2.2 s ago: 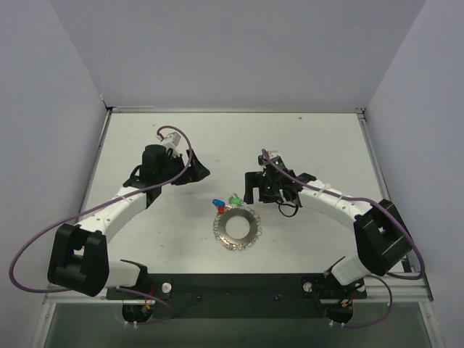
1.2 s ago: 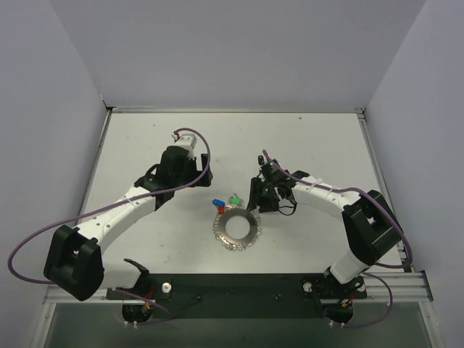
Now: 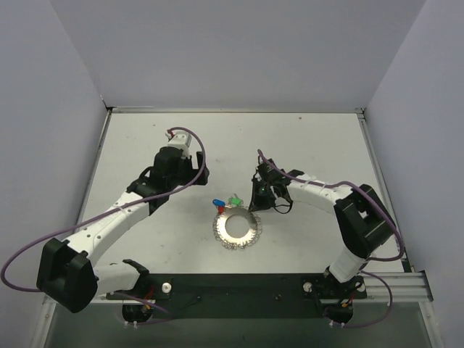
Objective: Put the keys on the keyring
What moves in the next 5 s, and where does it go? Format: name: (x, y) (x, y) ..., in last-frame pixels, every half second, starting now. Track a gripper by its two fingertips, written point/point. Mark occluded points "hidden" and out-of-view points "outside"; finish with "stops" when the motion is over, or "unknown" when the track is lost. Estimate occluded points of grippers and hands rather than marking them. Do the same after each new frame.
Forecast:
metal keyring disc with tagged keys: (237, 226) (239, 220) (243, 216) (244, 213) (243, 206) (244, 213) (245, 220) (246, 220) (248, 220) stops
robot's left gripper: (185, 171)/(207, 172) (190, 166)/(211, 170) (213, 166)/(226, 181) (225, 173)/(229, 191) (229, 175)/(232, 192) (230, 177)/(233, 192) (233, 187)/(233, 204) (236, 196)/(235, 208) (238, 203)/(237, 210) (242, 205)/(241, 214) (244, 206)/(244, 210)
robot's right gripper: (250, 210)/(252, 210) (245, 188)/(247, 187) (246, 196)/(247, 194) (245, 199)/(245, 197) (242, 194)/(243, 192) (240, 198)/(240, 196) (244, 202)/(244, 200) stops

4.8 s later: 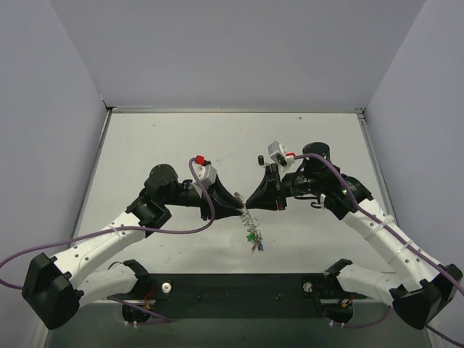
robot's left gripper: (243, 206)/(243, 212) (244, 206)/(244, 206) (239, 202)/(239, 202) (237, 206)/(237, 206) (238, 207)/(239, 209) (236, 192)/(242, 198) (229, 195)/(241, 201) (234, 204)/(244, 212) (236, 206)/(242, 211) (241, 205)/(241, 206) (239, 205)/(239, 205)

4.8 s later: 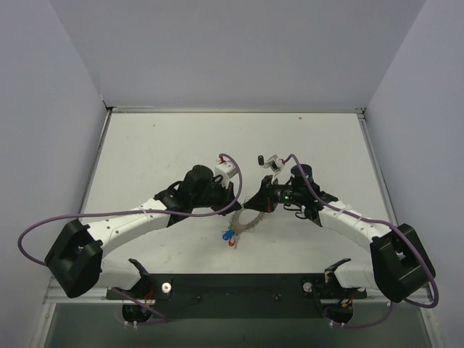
metal keyring disc with tagged keys: (248, 215) (241, 217) (242, 221) (243, 226) (245, 231) (247, 233) (247, 235) (242, 238) (241, 237) (244, 241) (247, 243)
robot's left gripper: (240, 206)/(240, 206) (237, 204)/(237, 204) (234, 204)/(234, 204) (235, 214)/(235, 214) (238, 218)/(238, 218) (239, 220)/(239, 220) (240, 219)/(240, 219) (240, 219)/(240, 219) (229, 192)/(238, 212) (228, 196)/(234, 215) (239, 213)/(239, 224)
robot's right gripper: (245, 206)/(246, 205) (244, 207)/(245, 206) (250, 219)/(253, 212) (250, 206)/(255, 194) (247, 211)/(248, 201) (243, 220)/(242, 212) (242, 223)/(241, 217) (241, 220)/(241, 217) (239, 217)/(239, 215) (243, 223)/(242, 220) (245, 225)/(244, 223)

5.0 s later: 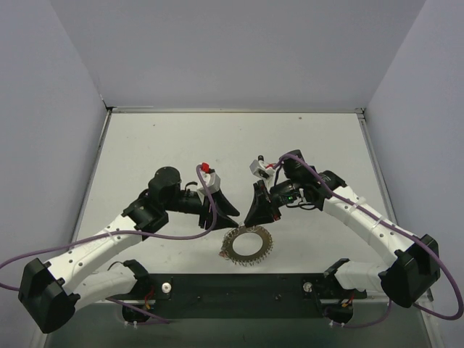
metal keyring disc with tagged keys: (247, 244) (248, 244) (249, 244) (251, 226) (240, 204) (229, 203) (226, 200) stops
robot's left gripper: (239, 214)/(239, 224) (243, 217)/(243, 226) (246, 222)/(246, 222) (246, 210)/(246, 210) (235, 190)/(235, 190) (224, 188)/(224, 188) (220, 185)/(220, 185) (218, 186)/(218, 186) (219, 184)/(219, 184) stops
robot's right gripper: (245, 225)/(244, 223) (246, 225)/(245, 223) (246, 224)/(246, 221) (248, 206)/(256, 189) (245, 196)/(263, 178) (236, 192)/(255, 178) (232, 187)/(246, 183) (225, 193)/(231, 190) stops

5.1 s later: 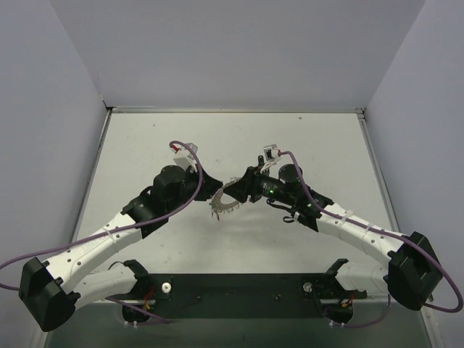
metal keyring disc with tagged keys: (228, 196) (229, 196) (228, 200) (228, 204) (227, 208) (229, 209) (231, 209) (233, 206) stops
robot's left gripper: (221, 183)/(221, 183) (220, 184)/(220, 184) (220, 183)/(220, 183) (213, 183)/(221, 183) (205, 174)/(218, 178) (221, 184)/(230, 193) (226, 189)/(229, 194) (228, 193)/(231, 197) (224, 194)/(229, 205) (226, 196)/(229, 206) (230, 197)/(230, 205)
robot's right gripper: (224, 190)/(231, 187) (223, 188)/(229, 186) (226, 188)/(228, 187) (227, 190)/(229, 189) (227, 201)/(228, 199) (228, 205)/(228, 203) (232, 202)/(232, 200) (233, 197)/(234, 195) (235, 193)/(235, 191) stops

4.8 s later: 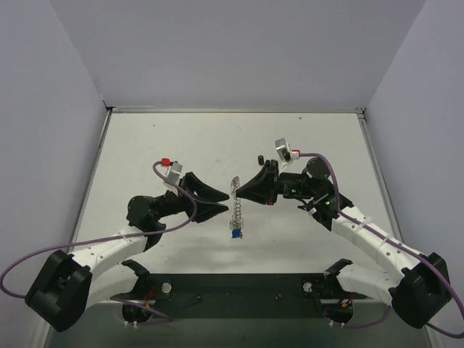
metal keyring disc with tagged keys: (236, 205) (236, 204) (236, 204) (238, 201) (236, 206) (233, 204) (228, 200) (230, 201) (232, 210) (232, 215) (231, 219)
robot's left gripper: (228, 196)/(228, 206) (231, 197)/(231, 203) (234, 193)/(233, 199) (235, 194)/(235, 196) (235, 192)/(235, 195) (232, 194)/(232, 194) (225, 194)/(225, 194) (226, 195)/(226, 195) (229, 199)/(229, 199) (231, 203)/(231, 203) (233, 204)/(233, 204)
robot's right gripper: (236, 193)/(237, 191) (236, 192)/(237, 190) (236, 193)/(237, 190) (237, 193)/(237, 191) (236, 194)/(237, 192) (236, 192)/(236, 190) (234, 192)/(234, 190) (237, 201)/(240, 189) (239, 209)/(239, 194) (235, 210)/(235, 202) (233, 210)/(234, 202)

